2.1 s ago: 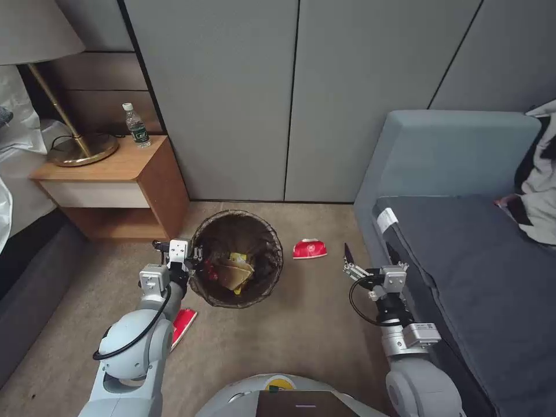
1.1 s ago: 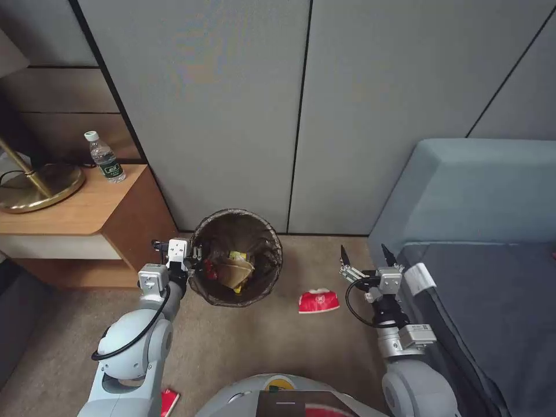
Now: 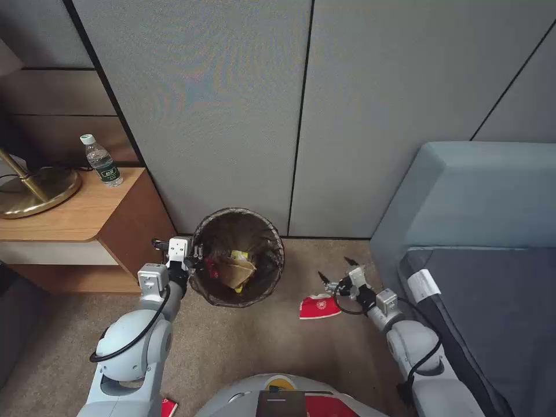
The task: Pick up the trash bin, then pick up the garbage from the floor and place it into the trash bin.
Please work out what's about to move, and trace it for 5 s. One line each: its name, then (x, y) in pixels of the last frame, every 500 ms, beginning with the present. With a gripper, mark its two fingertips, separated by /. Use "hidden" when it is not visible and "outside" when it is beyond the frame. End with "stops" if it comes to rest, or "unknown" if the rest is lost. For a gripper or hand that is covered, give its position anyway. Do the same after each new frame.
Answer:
flattened red paper cup: (320, 307) (320, 307) (320, 307) (320, 307) (320, 307) (319, 307) (315, 307) (312, 307) (310, 283) (307, 241) (285, 226)
robot's right gripper: (344, 259)/(318, 273) (329, 277)/(310, 295) (326, 287)/(308, 306) (325, 287)/(308, 305) (320, 286)/(304, 305) (320, 293)/(305, 312) (312, 299)/(306, 308) (309, 301)/(309, 301) (310, 276)/(310, 276) (313, 231)/(313, 231) (291, 214)/(291, 214)

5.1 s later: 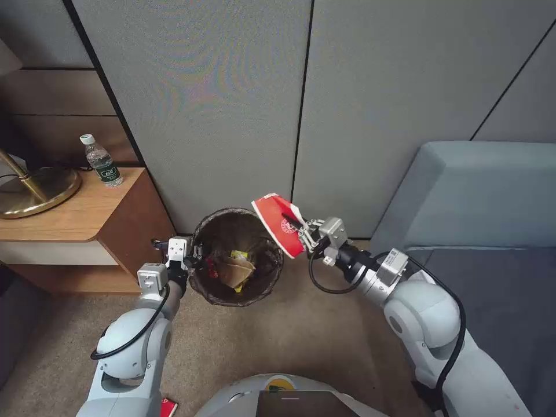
flattened red paper cup: (280, 224) (258, 233) (255, 246) (252, 259) (249, 259) (249, 259) (246, 259) (243, 258) stops
crushed red paper cup with white base: (156, 415) (156, 415) (156, 415) (156, 415) (156, 415) (156, 415) (156, 415) (156, 415) (158, 413) (162, 409) (173, 396)
robot's right gripper: (285, 217)/(284, 218) (261, 226)/(261, 226) (244, 236)/(244, 236) (249, 230)/(242, 239) (261, 213)/(240, 238) (292, 190)/(261, 213) (356, 205)/(320, 215) (394, 239)/(353, 243) (403, 247)/(362, 251) stops

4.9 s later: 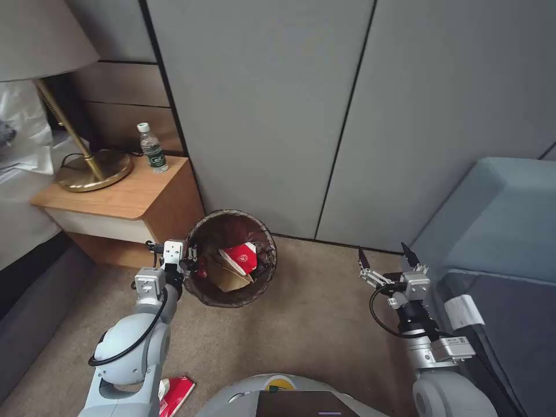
crushed red paper cup with white base: (170, 399) (182, 385) (204, 365) (226, 355) (248, 346) (270, 338) (288, 340) (305, 345) (321, 349) (320, 341) (319, 333)

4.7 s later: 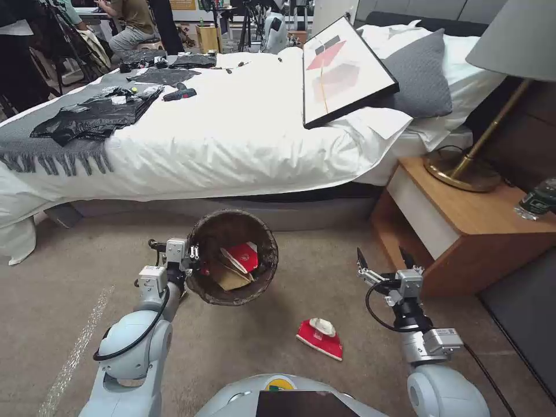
crushed red paper cup with white base: (320, 338) (318, 329) (318, 328) (318, 328) (318, 328) (318, 328) (318, 328) (318, 328) (315, 329) (315, 331) (321, 304)
robot's right gripper: (398, 249)/(359, 250) (397, 249)/(358, 251) (368, 247)/(336, 257) (344, 267)/(321, 288) (336, 289)/(318, 312) (330, 302)/(312, 325) (326, 311)/(308, 332) (321, 315)/(303, 334) (316, 321)/(307, 331) (314, 325)/(314, 325) (322, 292)/(322, 292)

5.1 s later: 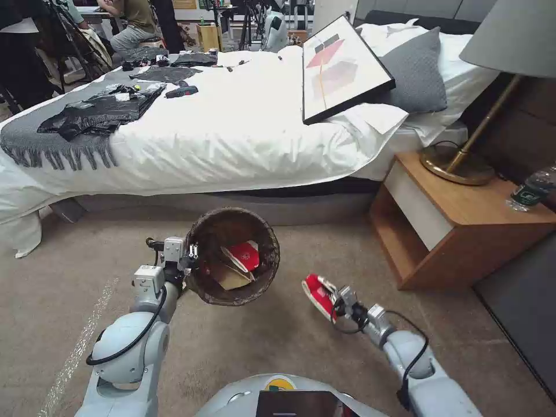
crushed red paper cup with white base: (322, 297) (307, 251) (279, 235) (245, 244) (241, 247) (222, 262) stops
robot's right gripper: (323, 281)/(323, 281) (321, 234)/(321, 234) (288, 222)/(288, 222) (241, 233)/(241, 233) (246, 233)/(240, 239) (257, 226)/(236, 245) (283, 202)/(255, 225) (339, 194)/(305, 207) (379, 221)/(342, 228) (399, 224)/(361, 229) (411, 221)/(372, 224)

